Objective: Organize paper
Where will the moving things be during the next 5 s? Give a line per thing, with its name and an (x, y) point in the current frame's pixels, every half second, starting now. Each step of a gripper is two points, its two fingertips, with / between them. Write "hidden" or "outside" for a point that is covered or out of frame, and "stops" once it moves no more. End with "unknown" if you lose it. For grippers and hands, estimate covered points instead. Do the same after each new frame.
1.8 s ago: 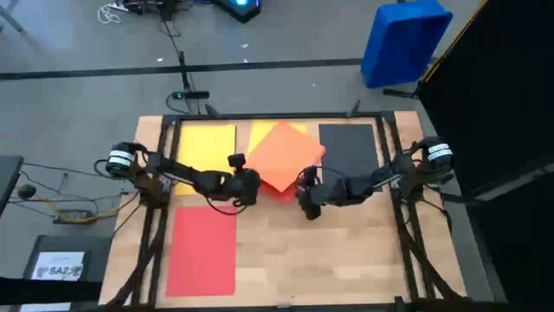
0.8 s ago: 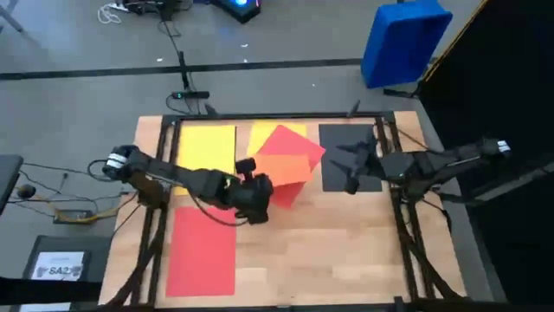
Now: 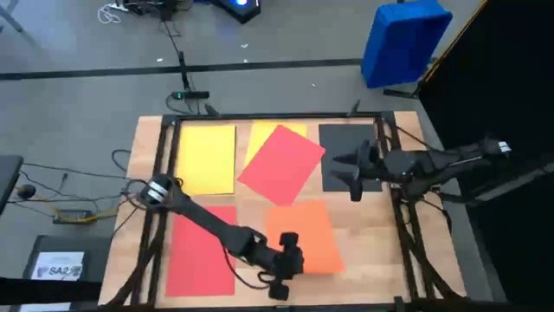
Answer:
orange paper sheet: (304, 237) (324, 231) (332, 234) (340, 229) (356, 234) stops
robot's left gripper: (304, 273)/(304, 273) (320, 266)/(320, 266) (326, 265)/(326, 270) (319, 264)/(318, 273) (316, 265)/(314, 274) (316, 265)/(315, 274) (305, 249)/(304, 258) (285, 205)/(285, 213) (275, 185)/(276, 192) (271, 172)/(273, 178) (262, 168)/(265, 174)
robot's right gripper: (329, 173)/(332, 162) (325, 211)/(326, 201) (332, 226)/(333, 216) (335, 237)/(335, 227) (353, 244)/(354, 234) (354, 243)/(354, 233) (350, 241)/(350, 230) (325, 220)/(326, 210) (306, 190)/(306, 179) (301, 194)/(299, 181) (300, 201)/(298, 187)

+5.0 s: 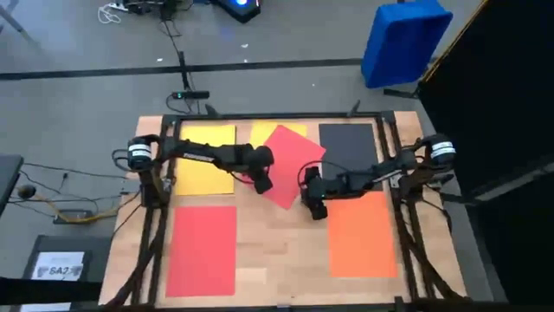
robot's left gripper: (262, 168)/(265, 174) (263, 177)/(266, 182) (264, 178)/(267, 183) (264, 178)/(267, 183) (264, 177)/(267, 183) (264, 177)/(267, 183) (267, 175)/(270, 180) (263, 160)/(266, 166) (264, 176)/(265, 185) (263, 185)/(265, 200) (257, 177)/(260, 192)
robot's right gripper: (300, 201)/(298, 187) (297, 202)/(294, 189) (295, 193)/(295, 180) (299, 185)/(298, 172) (296, 184)/(295, 172) (293, 183)/(293, 175) (293, 181)/(293, 180) stops

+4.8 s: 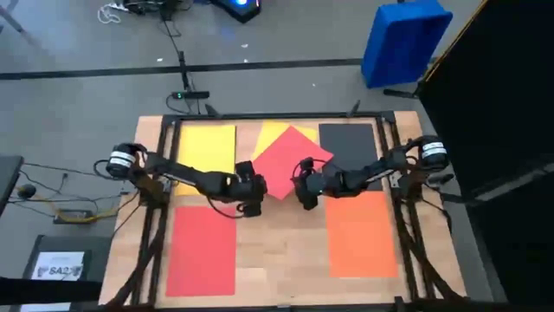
red paper sheet: (287, 162) (287, 163) (286, 163) (285, 164) (285, 164) (285, 163) (284, 161) (282, 163) (281, 170) (283, 197) (286, 224)
robot's left gripper: (260, 177)/(263, 194) (256, 178)/(260, 193) (256, 173)/(260, 187) (259, 175)/(261, 185) (260, 179)/(262, 189) (258, 175)/(260, 185) (258, 174)/(259, 179) (256, 181)/(256, 181) (260, 181)/(260, 181) (265, 214)/(265, 214) (277, 257)/(277, 257)
robot's right gripper: (290, 180)/(290, 180) (288, 180)/(288, 180) (286, 181)/(286, 181) (286, 181)/(286, 181) (286, 181)/(286, 181) (286, 182)/(286, 182) (285, 183)/(285, 183) (290, 181)/(290, 181) (307, 180)/(307, 173) (313, 174)/(315, 165) (312, 187)/(314, 178)

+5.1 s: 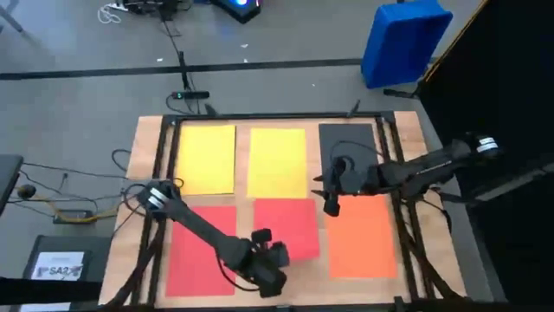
robot's left gripper: (278, 261)/(278, 261) (281, 270)/(281, 270) (273, 259)/(273, 259) (285, 263)/(285, 263) (282, 261)/(282, 261) (282, 262)/(282, 262) (282, 262)/(282, 262) (280, 263)/(281, 268) (281, 268)/(282, 277) (279, 271)/(280, 284) (265, 231)/(267, 244)
robot's right gripper: (312, 191)/(313, 182) (309, 201)/(311, 192) stops

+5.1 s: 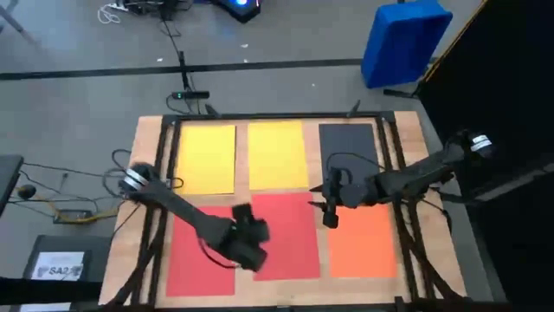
robot's left gripper: (257, 223)/(259, 236) (236, 198)/(241, 208) (221, 182)/(225, 192) (228, 179)/(230, 188) (220, 177)/(222, 186) (219, 185)/(221, 193) (221, 186)/(221, 196) stops
robot's right gripper: (308, 202)/(309, 192) (305, 197)/(306, 188) (301, 186)/(302, 176) (294, 194)/(294, 185) (287, 182)/(286, 173) (282, 188)/(281, 180) (279, 190)/(279, 181) (278, 189)/(278, 180) (275, 186)/(275, 177) (275, 184)/(275, 175) (256, 195)/(255, 186)

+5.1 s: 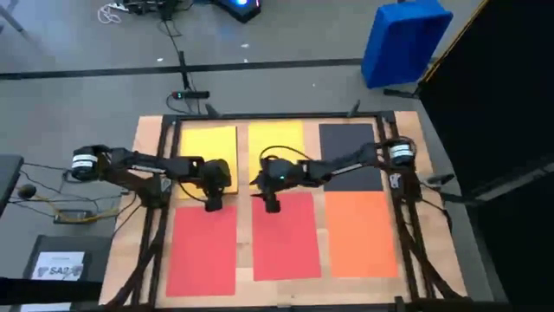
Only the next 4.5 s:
robot's right gripper: (250, 195)/(249, 186) (239, 196)/(238, 188) (238, 193)/(237, 184) (236, 196)/(235, 187) (236, 192)/(235, 183) (234, 192)/(233, 183) (238, 193)/(238, 185) (238, 194)/(237, 185) (236, 191)/(235, 184) (236, 191)/(235, 189)

